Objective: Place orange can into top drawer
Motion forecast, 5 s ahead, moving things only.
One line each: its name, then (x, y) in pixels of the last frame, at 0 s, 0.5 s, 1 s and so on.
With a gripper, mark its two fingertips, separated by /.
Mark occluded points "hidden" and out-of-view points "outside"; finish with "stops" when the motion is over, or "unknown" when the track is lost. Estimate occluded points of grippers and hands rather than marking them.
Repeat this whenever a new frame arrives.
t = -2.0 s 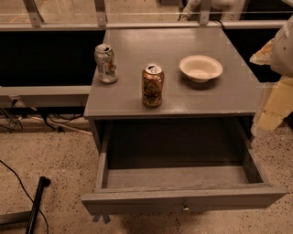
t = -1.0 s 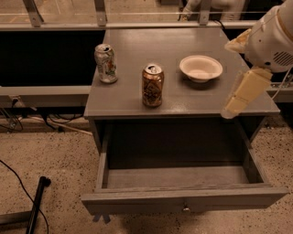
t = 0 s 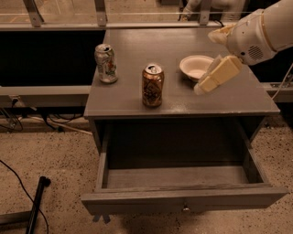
robot gripper: (196, 91)/(209, 35) (192, 91)/(204, 36) (185, 92)/(198, 40) (177, 94)/(191, 46) (170, 97)/(185, 53) (156, 94)/(171, 53) (145, 91)/(158, 50) (144, 91)/(157, 50) (141, 91)/(154, 50) (140, 98)/(153, 55) (138, 94)/(147, 61)

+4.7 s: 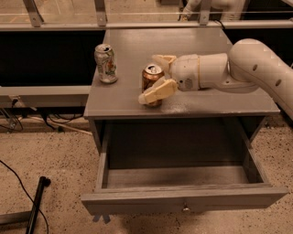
orange can: (152, 86) (150, 88) (148, 88) (145, 90) (152, 106) (164, 130) (173, 139) (178, 140) (177, 143) (177, 143) (179, 151)
robot gripper: (140, 100)/(152, 57) (137, 91)/(145, 64) (135, 87)/(141, 66) (133, 88)/(137, 68) (140, 104)/(143, 84) (151, 128)/(154, 107) (160, 137)/(163, 116) (165, 141)/(167, 118) (166, 147)/(166, 124) (165, 147)/(165, 125) (168, 155)/(168, 133)

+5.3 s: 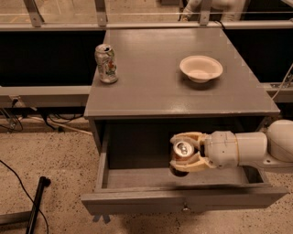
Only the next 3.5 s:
orange can: (182, 158) (186, 163) (186, 163) (185, 160) (184, 157) (184, 157) (185, 159) (186, 160)
robot gripper: (171, 163)/(171, 140) (175, 166)/(176, 145) (176, 165)/(177, 145) (175, 162)/(176, 143) (174, 159)/(176, 140) (175, 164)/(177, 137) (179, 180)/(182, 127) (179, 180)/(182, 127)

